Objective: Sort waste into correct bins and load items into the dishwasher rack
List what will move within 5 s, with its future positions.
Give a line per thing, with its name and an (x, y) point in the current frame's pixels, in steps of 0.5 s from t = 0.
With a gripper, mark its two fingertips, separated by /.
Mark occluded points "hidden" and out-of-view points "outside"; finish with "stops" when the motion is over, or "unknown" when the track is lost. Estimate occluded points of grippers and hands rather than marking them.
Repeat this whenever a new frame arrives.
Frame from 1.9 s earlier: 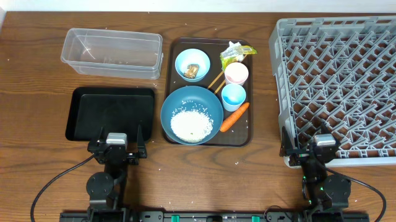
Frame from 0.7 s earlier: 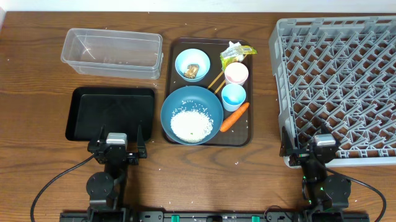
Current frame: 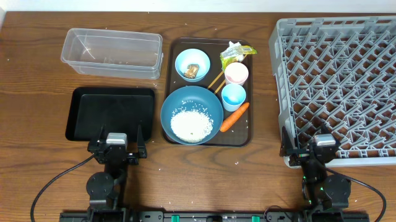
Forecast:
robot's left gripper: (106, 126)/(139, 127) (106, 126)/(139, 127) (107, 122)/(142, 124) (104, 102)/(142, 110) (106, 66)/(142, 71) (120, 78)/(151, 76) (120, 73)/(151, 70) (120, 72)/(151, 68) (124, 78)/(153, 73) stops
robot's right gripper: (285, 127)/(319, 124) (288, 125)/(323, 123) (284, 124)/(321, 116) (285, 99)/(325, 82) (262, 53)/(292, 37) (225, 64)/(248, 49) (239, 59)/(257, 54) (237, 67)/(255, 66) (244, 71)/(258, 72) (233, 71)/(248, 71) (222, 64)/(237, 63)

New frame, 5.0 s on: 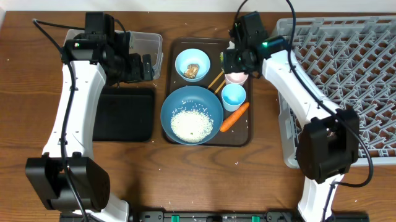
robot's left gripper: (124, 77)/(153, 73) (124, 77)/(153, 73) (124, 78)/(153, 73) (124, 79)/(153, 75) (124, 79)/(153, 75) (127, 79)/(156, 76) (140, 77)/(170, 76) (162, 77)/(191, 81) (200, 102)/(226, 112) (211, 124)/(233, 133) (213, 125)/(223, 129)
robot's right gripper: (222, 64)/(237, 63) (197, 66)/(211, 62) (204, 108)/(218, 103) (212, 118)/(225, 113) (213, 121)/(225, 118) (212, 111)/(224, 108) (218, 108)/(230, 106) (244, 85)/(258, 85) (257, 76)/(272, 79) (267, 75)/(282, 78) (266, 75)/(282, 78)

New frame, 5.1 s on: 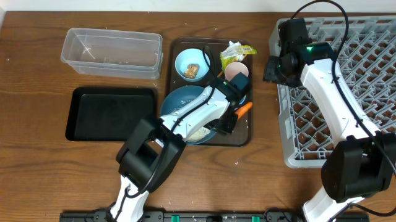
large dark blue plate: (191, 115) (189, 115) (179, 115) (171, 105) (148, 101) (131, 101) (111, 99) (110, 96) (110, 98) (103, 99) (107, 95)
pile of white rice: (191, 125) (189, 125) (181, 125) (174, 117) (143, 112) (124, 114) (107, 117) (102, 121) (104, 124) stops
orange carrot: (237, 115) (235, 115) (226, 118) stops
light blue cup: (233, 97) hidden hidden (225, 99) stops
wooden chopsticks: (225, 75) (224, 76) hidden (215, 83) stops
robot's left gripper: (213, 128)/(221, 131) (214, 129)/(215, 130) (207, 126)/(208, 126) (202, 114)/(202, 115) (171, 92)/(171, 92) (144, 86)/(145, 86) (115, 87)/(116, 86) (116, 87)/(116, 87) (112, 87)/(112, 87) (101, 85)/(101, 84) (99, 79)/(99, 79)

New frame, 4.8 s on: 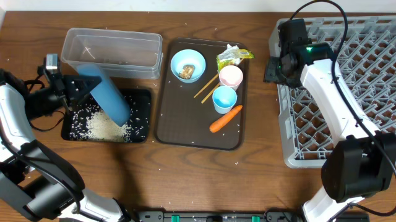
large dark blue plate: (105, 95) (110, 95) (116, 94) (150, 93) (169, 104) (185, 113) stops
small light blue bowl: (188, 66) (188, 66) (188, 66) (188, 66) (188, 66) (188, 66) (188, 66) (188, 66) hidden (187, 68) (176, 62)
robot's left gripper: (100, 80)/(100, 80) (99, 78)/(99, 78) (114, 82)/(114, 81) (166, 100)/(167, 100) (206, 114)/(207, 114) (205, 124)/(213, 129) (197, 101)/(219, 113) (184, 54)/(209, 64) (191, 73)/(209, 82) (199, 81)/(201, 81) (196, 64)/(197, 65)

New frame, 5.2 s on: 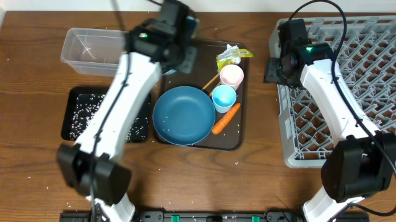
small light blue bowl: (168, 57) (130, 91) (132, 103) (124, 99) (120, 96) (119, 95) (121, 96) (122, 100) (129, 98) (153, 79) (177, 59)
brown food scrap: hidden (127, 93) hidden hidden hidden hidden hidden hidden (121, 129) hidden hidden
robot's left gripper: (180, 60)/(181, 61) (149, 91)/(150, 90) (133, 97)/(133, 96) (122, 88)/(122, 88) (121, 86)/(121, 86) (123, 91)/(123, 91) (121, 86)/(121, 86) (121, 88)/(121, 88) (122, 89)/(122, 89) (135, 77)/(136, 76) (206, 35)/(207, 36)

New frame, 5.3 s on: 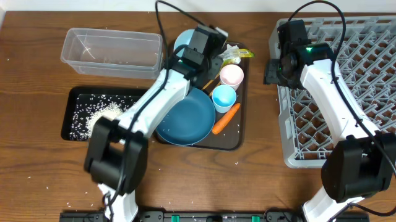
small light blue bowl: (192, 47) (200, 62) (205, 66) (204, 66) (204, 66) (204, 66) (204, 66) (204, 66) (204, 66) hidden hidden
orange carrot: (226, 119) (226, 119) (226, 119) (226, 119) (226, 119) (226, 119) (226, 119) (226, 119) (227, 120) (231, 123) (235, 125)
robot's left gripper: (209, 59)/(209, 59) (201, 67)/(211, 72) (189, 65)/(206, 73) (176, 58)/(199, 68) (175, 65)/(198, 74) (181, 72)/(203, 81) (181, 72)/(203, 81) (182, 72)/(203, 81) (205, 59)/(229, 68) (215, 76)/(225, 79) (223, 73)/(224, 73)
robot's right gripper: (268, 77)/(288, 80) (268, 77)/(288, 80) (261, 68)/(281, 71) (230, 59)/(249, 59) (231, 70)/(249, 71) (240, 70)/(258, 73) (238, 73)/(255, 76) (234, 75)/(251, 77) (278, 46)/(298, 52) (294, 51)/(316, 58) (294, 51)/(317, 58)

